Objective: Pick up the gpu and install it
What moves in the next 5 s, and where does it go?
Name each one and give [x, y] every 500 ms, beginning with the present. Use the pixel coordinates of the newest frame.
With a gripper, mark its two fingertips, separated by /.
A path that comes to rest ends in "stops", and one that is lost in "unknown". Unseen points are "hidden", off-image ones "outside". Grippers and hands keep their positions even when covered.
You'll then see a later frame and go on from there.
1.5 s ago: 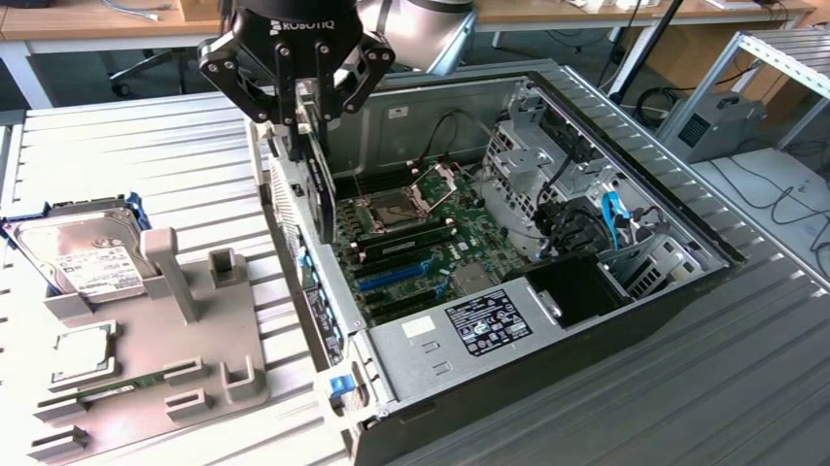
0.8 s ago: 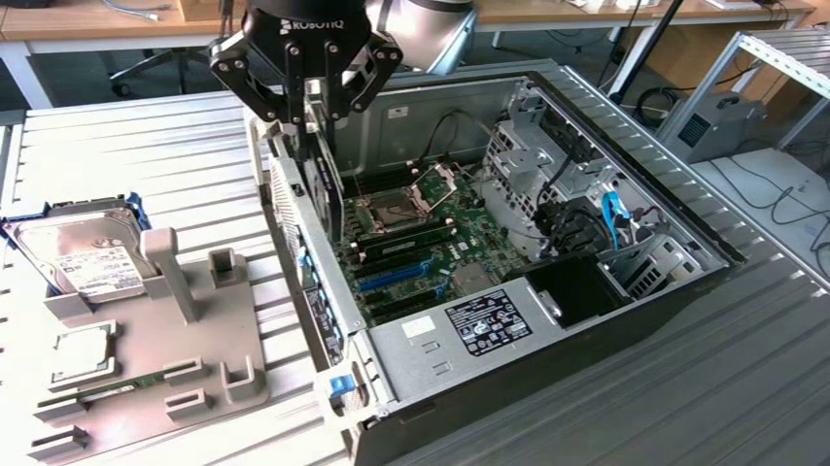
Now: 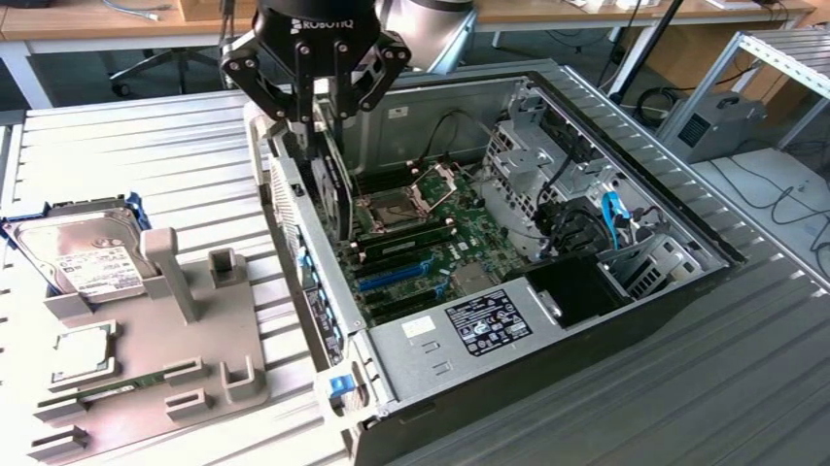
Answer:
graphics card: [331, 172] [335, 172] [340, 171] [345, 171] [350, 171] [354, 170] [358, 170] [362, 170] [367, 170] [372, 170] [377, 170]
gripper: [334, 150]/[315, 152] [338, 149]/[319, 152] [342, 148]/[323, 151] [347, 147]/[329, 150] [351, 147]/[333, 149] [354, 146]/[336, 149] [357, 146]/[339, 149] [360, 146]/[342, 148] [366, 145]/[348, 147] [371, 145]/[353, 147] [377, 145]/[359, 147]

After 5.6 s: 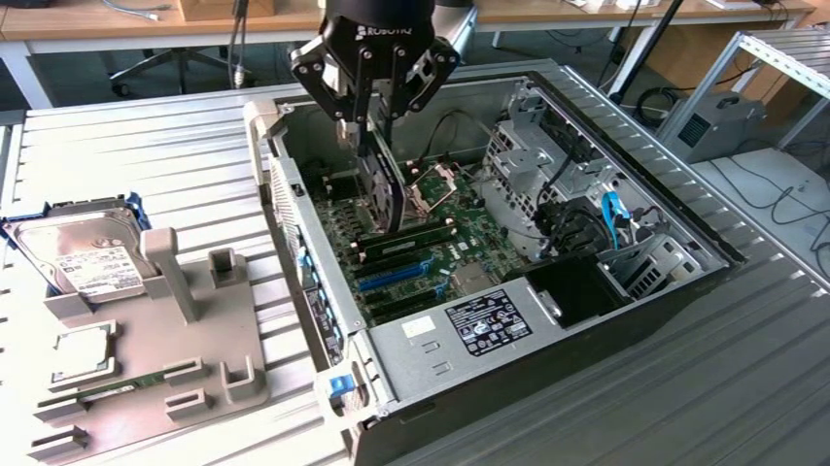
graphics card: [381, 171] [385, 171] [388, 172] [391, 173] [395, 174] [398, 174] [401, 175] [405, 175] [408, 175] stops
gripper: [381, 147]/[363, 150] [383, 149]/[366, 151] [386, 149]/[369, 152] [389, 149]/[372, 152] [392, 149]/[376, 152] [396, 150]/[379, 152] [399, 150]/[383, 152] [402, 150]/[385, 152] [405, 150]/[389, 152] stops

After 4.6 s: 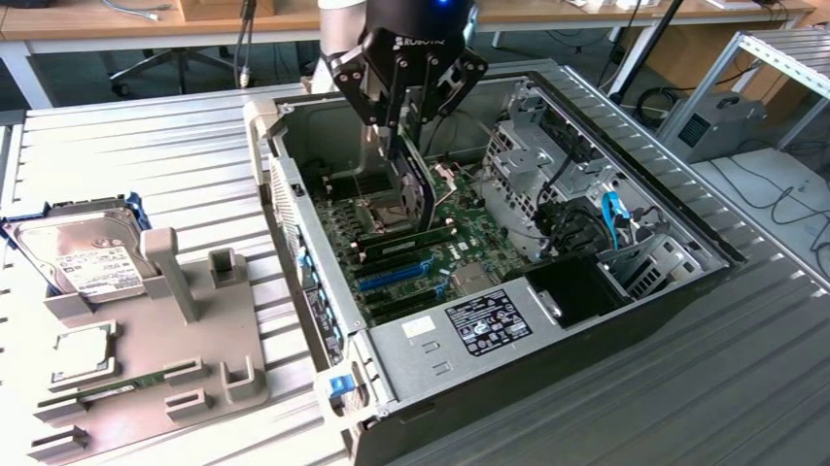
graphics card: [411, 175] [414, 176] [415, 176] [417, 177] [418, 177] [419, 178] [420, 179] [423, 179] [426, 179] stops
gripper: [408, 150]/[392, 153] [411, 150]/[395, 153] [413, 151]/[397, 153] [415, 151]/[399, 153] [416, 152]/[400, 154] [417, 152]/[401, 155] [418, 153]/[402, 156] [420, 153]/[405, 156] [423, 153]/[408, 156] stops

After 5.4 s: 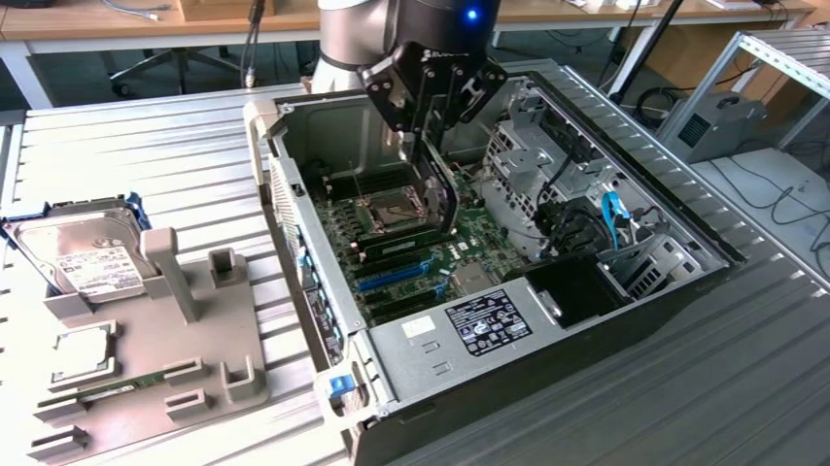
graphics card: [432, 181] [435, 181] [437, 181] [440, 181] [442, 182] [444, 182] [447, 182] [449, 183] stops
gripper: [430, 154]/[414, 157] [432, 154]/[417, 157] [434, 155]/[420, 157] [436, 155]/[421, 157] [438, 155]/[424, 158] [440, 156]/[425, 158] [444, 157]/[430, 159] [445, 158]/[431, 160] [448, 158]/[433, 160] stops

